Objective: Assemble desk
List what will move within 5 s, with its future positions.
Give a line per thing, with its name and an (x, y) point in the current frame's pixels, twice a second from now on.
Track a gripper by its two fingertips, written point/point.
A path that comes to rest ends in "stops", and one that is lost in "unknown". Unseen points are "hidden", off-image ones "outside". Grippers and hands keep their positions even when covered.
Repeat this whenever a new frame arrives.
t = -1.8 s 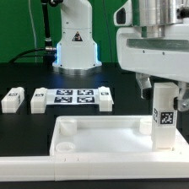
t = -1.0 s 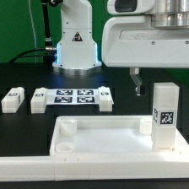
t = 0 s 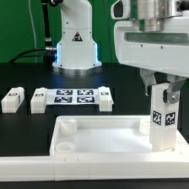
white desk leg: (164, 118) (166, 118) stops
gripper: (156, 97)/(170, 101) (160, 97)/(165, 102) (154, 95)/(176, 106) (149, 98)/(187, 105) (152, 103)/outside (162, 103)/(181, 106) (159, 102)/(172, 108) (160, 101)/(163, 106) (154, 98)/(174, 107) (150, 99)/(185, 106) (149, 105)/outside

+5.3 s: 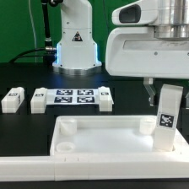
white desk leg: (167, 118) (164, 119) (162, 119) (161, 118) stops
white desk top: (115, 138) (114, 138) (114, 137) (112, 136) (111, 135) stops
gripper: (157, 105)/(184, 107) (155, 105)/(171, 108) (159, 104)/(166, 109) (162, 104)/(163, 110) (163, 102)/(163, 112) (164, 85)/(167, 96) (161, 73)/(165, 82) (158, 68)/(166, 76) (149, 62)/(179, 64) (143, 66)/(181, 66) (130, 82)/(165, 82)

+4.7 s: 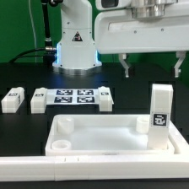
white desk leg: (105, 99) (105, 99) (105, 99) (105, 99) (105, 99) (105, 99) (105, 99) (105, 99) (101, 89) (91, 71) (81, 60)
gripper: (136, 75)/(172, 75) (130, 83)/(163, 81) (104, 91)/(134, 89) (102, 89)/(131, 87) (92, 92)/(119, 91) (93, 101)/(119, 101) (94, 102)/(119, 102) (100, 102)/(111, 102) (98, 100)/(110, 100) (77, 58)/(91, 57) (75, 56)/(90, 56)

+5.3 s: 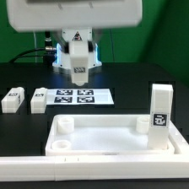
white desk leg: (79, 63) (70, 56) (51, 64) (22, 73) (66, 69) (64, 71) (51, 79) (51, 90) (53, 101) (56, 110) (57, 113)
gripper: (69, 53)/(87, 52) (59, 38)/(78, 38) (36, 43)/(56, 41) (16, 48)/(35, 51) (50, 46)/(69, 46) (56, 47)/(76, 47) (35, 58)/(54, 58) (34, 72)/(54, 72) (42, 80)/(61, 79) (46, 88)/(65, 88) (49, 94)/(68, 95)

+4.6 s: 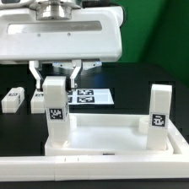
white desk leg: (159, 118) (157, 118) (156, 118) (156, 118) (156, 118) (156, 118) (156, 118) (157, 118) (163, 117) (166, 118) (166, 118)
white desk leg: (57, 112) (57, 113) (57, 114) (57, 114) (57, 114) (57, 114) (57, 114) (57, 114) (60, 114) (62, 115) (65, 117)
white desk top: (111, 135) (109, 135) (108, 135) (108, 135) (108, 135) (108, 135) (108, 135) (108, 135) (112, 136) (115, 137) (115, 137)
gripper: (46, 91)/(65, 91) (50, 94)/(69, 95) (47, 92)/(68, 94) (37, 92)/(78, 95) (37, 91)/(79, 93) (47, 96)/(88, 93) (38, 94)/(78, 93) (38, 95)/(79, 94) (49, 95)/(67, 95) (58, 95)/(69, 98) (69, 98)/(68, 103)

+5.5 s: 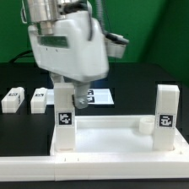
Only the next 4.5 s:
gripper: (63, 98)/(78, 106) (57, 100)/(86, 104) (47, 100)/(85, 100) (57, 100)/(72, 101) (65, 100)/(66, 105) (66, 100)/(72, 107) (59, 101)/(88, 107) (47, 101)/(89, 101) (57, 101)/(74, 102) (65, 100)/(71, 105)

